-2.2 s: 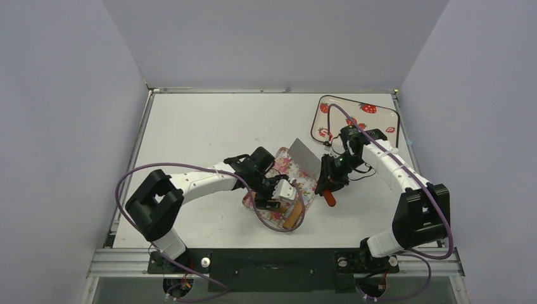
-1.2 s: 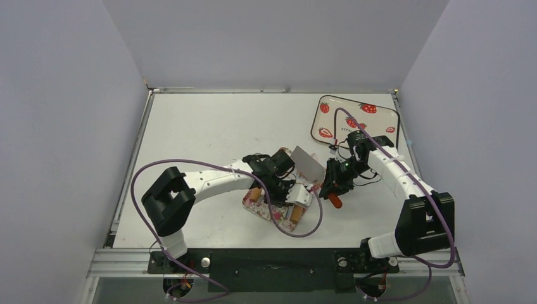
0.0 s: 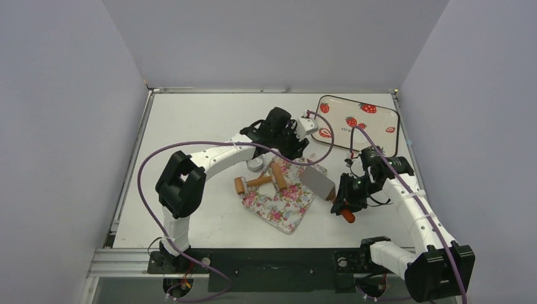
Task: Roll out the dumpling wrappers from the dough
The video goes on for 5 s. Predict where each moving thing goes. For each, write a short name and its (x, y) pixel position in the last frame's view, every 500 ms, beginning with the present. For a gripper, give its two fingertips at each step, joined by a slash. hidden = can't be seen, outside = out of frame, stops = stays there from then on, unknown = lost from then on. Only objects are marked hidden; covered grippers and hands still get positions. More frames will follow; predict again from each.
wooden double-ended roller: (263, 180) (260, 181) (256, 183) (253, 184) (251, 180) (276, 162) (293, 155) (286, 158) stops
metal spatula with wooden handle: (325, 189) (321, 186) (318, 183) (314, 180) (314, 180) (330, 176) (350, 173) (350, 166) (315, 176) (309, 183) (315, 181)
left gripper: (296, 158)/(305, 146) (281, 168)/(287, 158) (266, 178)/(268, 169) (251, 188)/(250, 180) (249, 183)/(248, 176) (275, 166)/(271, 160) (296, 156)/(293, 150) (297, 146)/(308, 141) (268, 137)/(278, 133) (245, 166)/(255, 160) (244, 171)/(254, 165)
right gripper: (334, 212)/(345, 206) (331, 208)/(341, 201) (327, 204)/(338, 197) (324, 200)/(334, 192) (324, 200)/(334, 192) (337, 198)/(348, 191) (352, 197)/(364, 191) (353, 192)/(364, 186) (322, 198)/(332, 192) (318, 204)/(327, 196) (322, 201)/(332, 194)

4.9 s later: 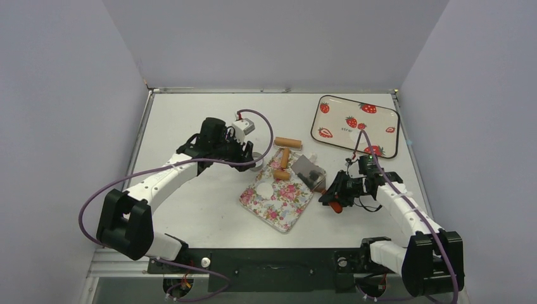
wooden double-ended roller: (285, 156) (285, 156) (283, 155) (282, 155) (282, 155) (280, 156) (278, 158) stops
metal spatula with wooden handle: (315, 181) (313, 181) (310, 182) (312, 181) (314, 179) (307, 182) (293, 188) (280, 195) (281, 198) (291, 201) (292, 207)
left gripper: (244, 171)/(254, 165) (244, 170)/(254, 164) (243, 170)/(253, 164) (241, 178)/(250, 172) (239, 186)/(247, 180) (237, 191)/(245, 185) (236, 193)/(244, 187) (235, 195)/(242, 188) (235, 197)/(243, 190) (238, 200)/(246, 193) (240, 202)/(247, 195)
right gripper: (322, 202)/(331, 194) (321, 201)/(333, 194) (315, 200)/(331, 191) (318, 200)/(332, 192) (322, 199)/(334, 193) (317, 202)/(327, 197) (305, 208)/(314, 202) (293, 214)/(301, 207) (295, 220)/(304, 212) (306, 226)/(315, 217) (308, 231)/(317, 223)

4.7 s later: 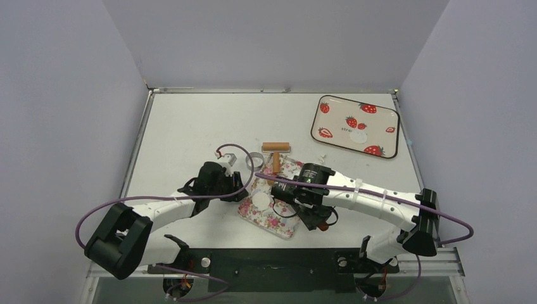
wooden double-ended roller: (276, 160) (276, 161) (276, 161) (277, 162) (276, 161) (271, 159) (268, 158) (267, 157) stops
metal spatula with wooden handle: (294, 203) (290, 210) (287, 217) (281, 217) (278, 214) (280, 211) (275, 203) (290, 166) (315, 154) (339, 144) (360, 136)
floral tray: (279, 197) (279, 196) (279, 196) (278, 196) (277, 195) (273, 193) (271, 192) (270, 192) stops
white dough wrapper: (261, 200) hidden hidden hidden hidden (259, 197) (254, 186) (277, 144) hidden hidden hidden
metal ring cutter: (255, 161) (255, 161) (255, 161) (255, 161) (255, 161) (251, 159) (248, 158) stops
left gripper: (240, 202)/(248, 195) (239, 202)/(246, 195) (238, 202)/(245, 196) (238, 203)/(244, 196) (237, 203)/(244, 197) (235, 202)/(241, 195) (234, 201)/(240, 195) (233, 200)/(239, 194) (231, 198)/(237, 192) (230, 196)/(236, 190) (228, 195)/(234, 188)
right gripper: (310, 228)/(319, 219) (306, 234)/(315, 226) (303, 241)/(311, 232) (296, 242)/(305, 233) (293, 238)/(301, 229) (297, 236)/(305, 228) (297, 231)/(305, 223) (306, 196)/(315, 190) (325, 182)/(334, 177) (344, 171)/(353, 166) (359, 160)/(367, 155)

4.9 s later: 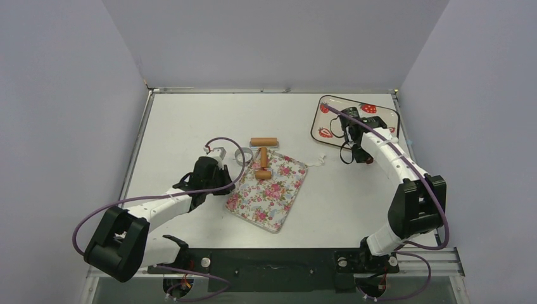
metal spatula with wooden handle: (360, 136) (362, 136) (360, 137) (353, 141) (348, 143) (351, 143) (361, 139) (363, 131) (324, 162) (269, 211) (271, 205)
white dough wrapper: hidden hidden hidden (353, 131) (348, 133) (336, 133) (336, 133) hidden hidden (336, 133) (336, 133)
left gripper: (228, 195)/(234, 188) (228, 194)/(234, 188) (227, 194)/(234, 187) (227, 194)/(234, 187) (227, 194)/(234, 187) (227, 195)/(233, 188) (227, 195)/(233, 188) (227, 195)/(233, 188) (225, 192)/(233, 184) (221, 186)/(230, 177) (220, 184)/(230, 173)
right gripper: (361, 160)/(369, 156) (349, 157)/(349, 150) (338, 157)/(333, 148) (331, 162)/(325, 154) (327, 167)/(321, 159) (326, 171)/(321, 163) (334, 163)/(329, 155) (349, 155)/(341, 148) (331, 181)/(327, 174) (299, 224)/(303, 215) (303, 226)/(309, 210)

